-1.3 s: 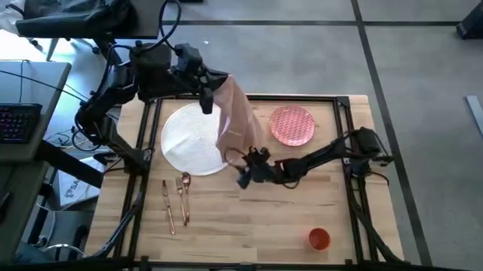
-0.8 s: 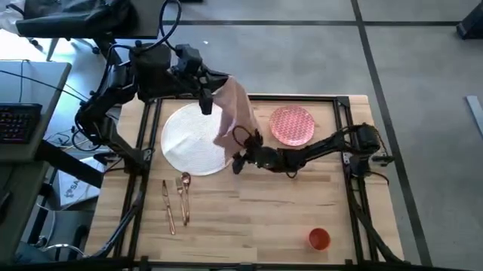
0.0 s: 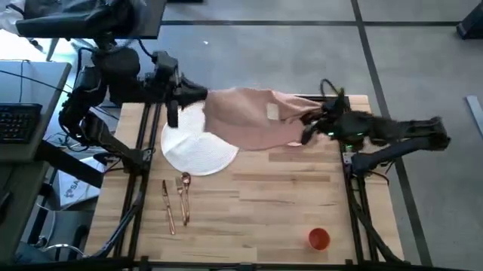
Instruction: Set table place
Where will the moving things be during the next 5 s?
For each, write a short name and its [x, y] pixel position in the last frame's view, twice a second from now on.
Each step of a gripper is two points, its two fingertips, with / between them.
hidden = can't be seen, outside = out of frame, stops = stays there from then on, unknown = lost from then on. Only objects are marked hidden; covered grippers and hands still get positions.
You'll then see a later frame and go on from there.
pink cloth napkin: [257, 118] [251, 129] [245, 141] [239, 152] [236, 156] [239, 161] [247, 167] [251, 171] [250, 172] [249, 171] [248, 163]
round white placemat: [200, 139] [200, 139] [200, 139] [200, 139] [201, 139] [204, 142] [209, 148] [212, 151] stops
left gripper: [208, 90]/[208, 93] [204, 117]/[203, 120] [200, 144]/[199, 146] [196, 170]/[195, 172] [189, 160]/[184, 164] [195, 164]/[190, 169] [210, 178]/[207, 182] [220, 173]/[218, 183] [212, 152]/[208, 166] [198, 146]/[189, 152] [195, 136]/[187, 142]
right gripper: [300, 118]/[301, 120] [276, 116]/[277, 118] [252, 114]/[253, 116] [227, 112]/[229, 114] [234, 159]/[239, 164] [245, 179]/[251, 187] [260, 181]/[266, 190] [267, 170]/[273, 180] [261, 146]/[266, 155] [248, 135]/[250, 140] [221, 115]/[223, 117]

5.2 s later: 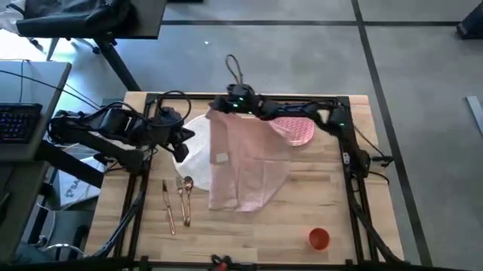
pink cloth napkin: [247, 158] [244, 159] [241, 160] [240, 159] [239, 158] [238, 157] [238, 155] stops
left gripper: [195, 132]/[188, 139] [195, 139]/[188, 144] [196, 145]/[189, 150] [193, 141]/[185, 146] [189, 137]/[182, 142] [187, 134]/[179, 139] [192, 142]/[185, 146] [212, 157]/[211, 168] [232, 173]/[234, 187] [248, 188]/[247, 199] [249, 187]/[248, 193]
right gripper: [209, 105]/[211, 107] [217, 110]/[220, 114] [225, 114]/[229, 120] [217, 113]/[219, 117] [208, 111]/[210, 115] [201, 108]/[205, 111] [218, 112]/[226, 118] [260, 135]/[266, 146] [282, 163]/[288, 167] [287, 190]/[292, 181] [289, 195]/[295, 184]

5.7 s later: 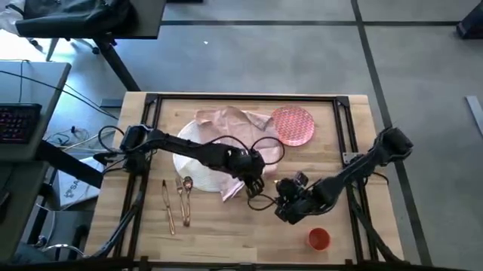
pink cloth napkin: [239, 149] [239, 149] [239, 149] [239, 149] [239, 149] [244, 154] [248, 157] [248, 157] [248, 157] [249, 158] [254, 163]
round white placemat: [212, 153] [212, 153] [212, 153] [212, 153] [212, 153] [216, 157] [218, 159] [218, 159] [218, 159] [219, 160] [223, 163]
left gripper: [255, 175]/[254, 178] [254, 175]/[252, 178] [254, 173]/[252, 176] [254, 174]/[252, 177] [261, 182]/[259, 185] [268, 176]/[266, 178] [272, 173]/[270, 175] [272, 173]/[270, 175] [272, 173]/[269, 176] [271, 178]/[268, 179] [265, 196]/[259, 196]
right gripper: [276, 184]/[287, 181] [261, 193]/[269, 181] [256, 185]/[266, 174] [258, 184]/[266, 173] [262, 196]/[271, 180] [260, 198]/[269, 188] [257, 190]/[265, 185] [266, 187]/[271, 183] [263, 185]/[267, 182] [275, 184]/[277, 182] [289, 188]/[291, 186]

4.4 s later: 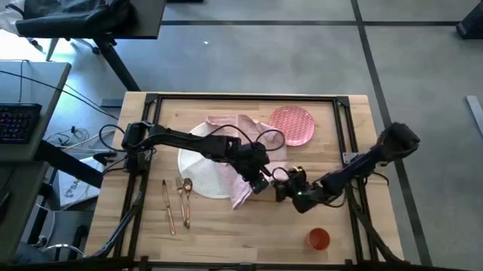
pink cloth napkin: [248, 157] [253, 162] [259, 167] [259, 169] [259, 169] [259, 169] [259, 169] [259, 169] [259, 169] [256, 170] [253, 172]
round white placemat: [218, 159] [222, 162] [226, 166] stops
left gripper: [272, 174]/[269, 176] [266, 192]/[260, 192] [261, 210]/[251, 209] [265, 222]/[254, 216] [262, 223]/[249, 215] [257, 222]/[243, 212] [262, 226]/[248, 215] [261, 225]/[246, 215] [245, 212]/[243, 213] [220, 212]/[217, 213] [200, 219]/[198, 221]
right gripper: [272, 183]/[275, 181] [286, 187]/[289, 185] [300, 191]/[303, 189] [297, 191]/[300, 189] [297, 191]/[300, 189] [297, 191]/[300, 189] [297, 191]/[300, 189] [297, 191]/[300, 189] [297, 191]/[300, 189] [297, 191]/[300, 189] [299, 196]/[301, 193]

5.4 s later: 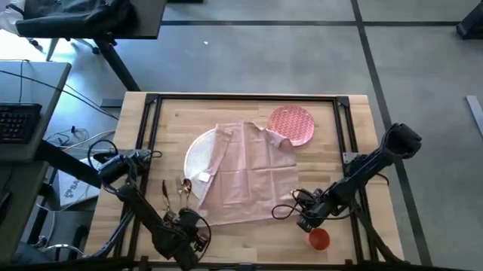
left gripper: [192, 223]/[189, 225] [199, 208]/[191, 216] [206, 181]/[197, 192] [211, 142]/[204, 151] [211, 123]/[203, 132] [215, 120]/[207, 131] [219, 118]/[211, 129] [219, 121]/[212, 131] [219, 124]/[212, 133] [227, 126]/[218, 135] [235, 130]/[224, 138]
right gripper: [296, 199]/[298, 197] [299, 185]/[305, 176] [294, 163]/[302, 152] [278, 139]/[283, 131] [267, 134]/[272, 127] [268, 133]/[271, 127] [268, 132]/[271, 128] [275, 127]/[278, 124] [283, 120]/[285, 118] [288, 112]/[292, 107] [289, 112]/[295, 104]

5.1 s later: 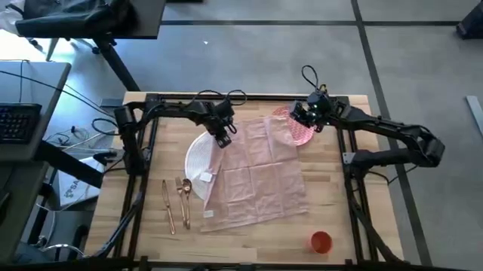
red cup: [321, 242] [321, 242] [321, 242] [321, 242] [321, 242] [321, 242] [321, 242] [321, 236] [321, 231] stops
left gripper: [235, 132]/[224, 139] [230, 121]/[220, 132] [236, 128]/[226, 136] [234, 130]/[225, 136] [226, 128]/[218, 134] [215, 124]/[208, 130] [206, 119]/[199, 127] [207, 116]/[199, 126] stops
right gripper: [289, 114]/[295, 105] [288, 129]/[291, 120] [285, 129]/[288, 120] [285, 129]/[288, 120] [285, 127]/[288, 117] [287, 123]/[290, 114] [290, 116]/[293, 106] [287, 103]/[290, 95] [282, 103]/[285, 94] stops

